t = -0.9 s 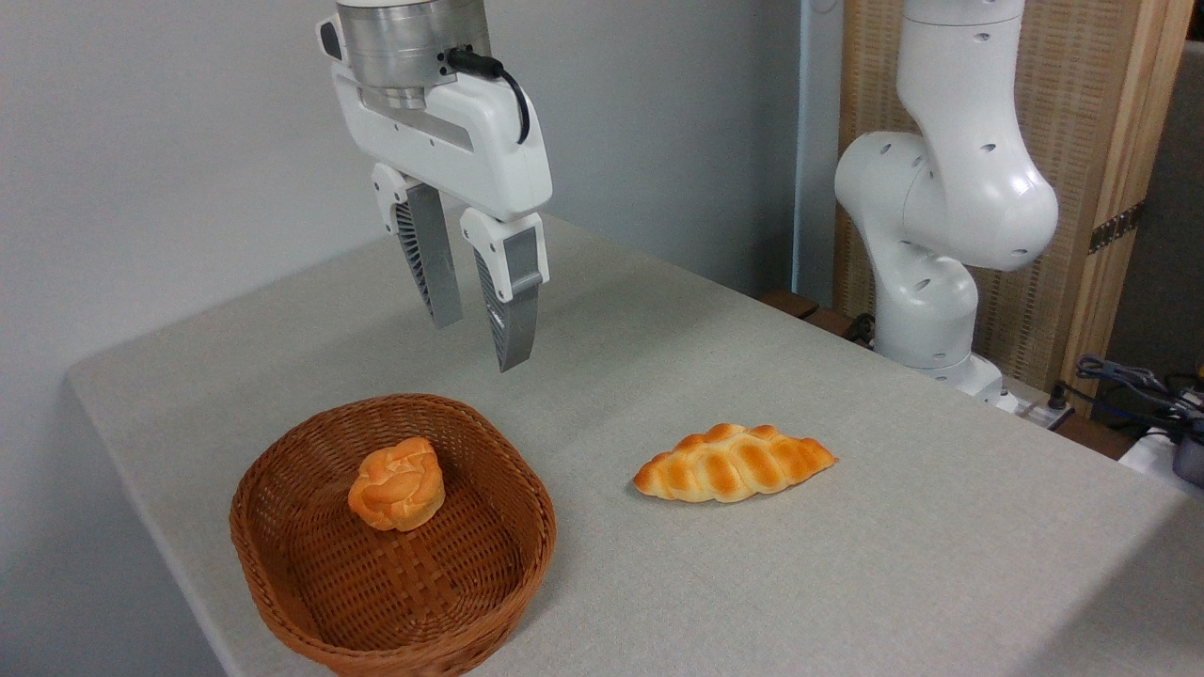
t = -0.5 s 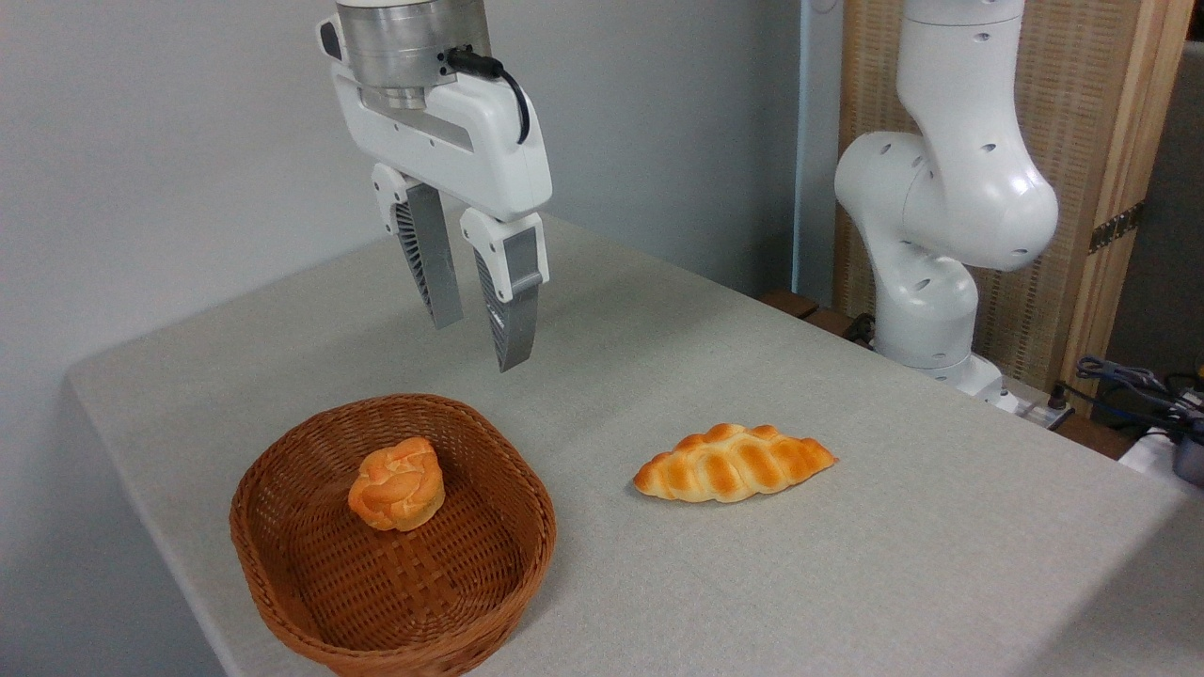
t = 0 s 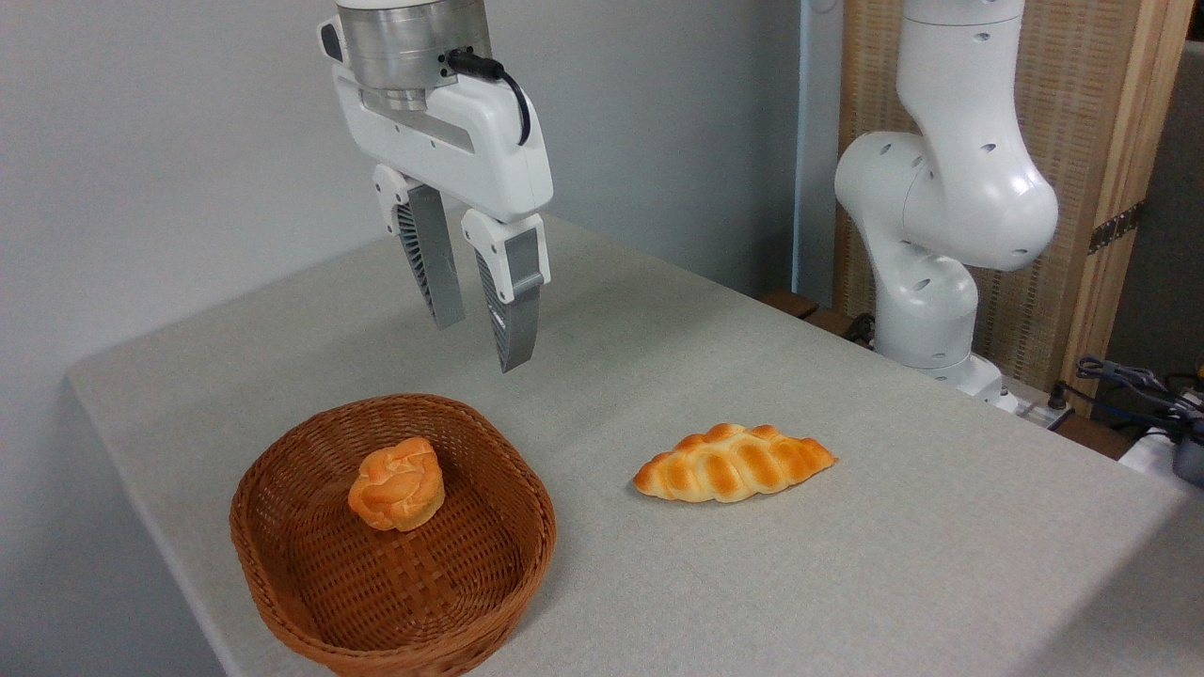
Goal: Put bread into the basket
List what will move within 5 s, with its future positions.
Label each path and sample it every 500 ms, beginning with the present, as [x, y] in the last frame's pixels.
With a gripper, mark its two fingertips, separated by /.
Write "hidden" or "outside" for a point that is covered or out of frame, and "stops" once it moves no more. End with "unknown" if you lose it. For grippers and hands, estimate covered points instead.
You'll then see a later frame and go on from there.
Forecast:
long golden braided bread: [732, 464] [732, 464] [732, 464] [732, 464] [732, 464] [732, 464] [732, 464] [732, 464] [732, 463] [656, 426] [522, 432]
white gripper with gray fingers: [448, 325]/[514, 369] [553, 308]/[604, 361] [625, 348]/[671, 405] [698, 388]/[738, 449] [737, 410]/[775, 474] [736, 418]/[771, 481] [730, 433]/[762, 496] [720, 436]/[745, 493] [726, 449]/[741, 481] [657, 407]/[676, 437] [525, 410]/[549, 442]

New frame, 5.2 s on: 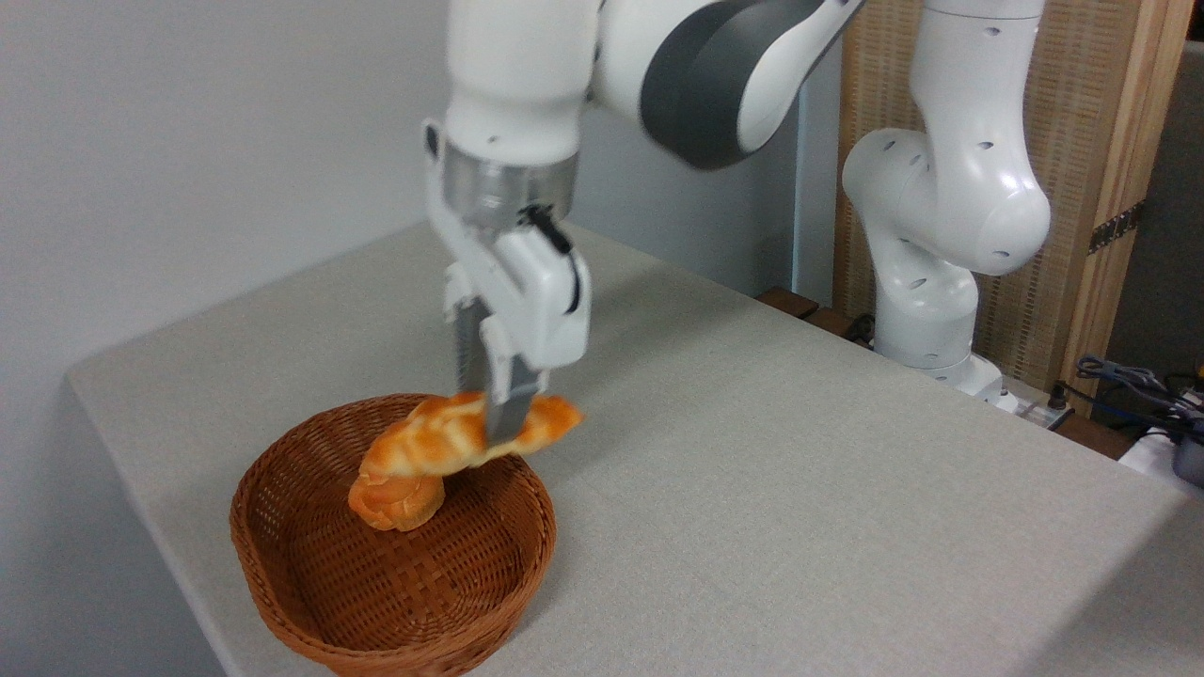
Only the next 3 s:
long golden braided bread: [468, 434] [395, 521] [419, 592] stops
white gripper with gray fingers: [472, 412]/[499, 444] [397, 496]/[423, 528] [382, 466]/[431, 540] [451, 369]/[508, 436] [445, 349]/[517, 399] [433, 329]/[497, 363] [436, 323]/[504, 360]

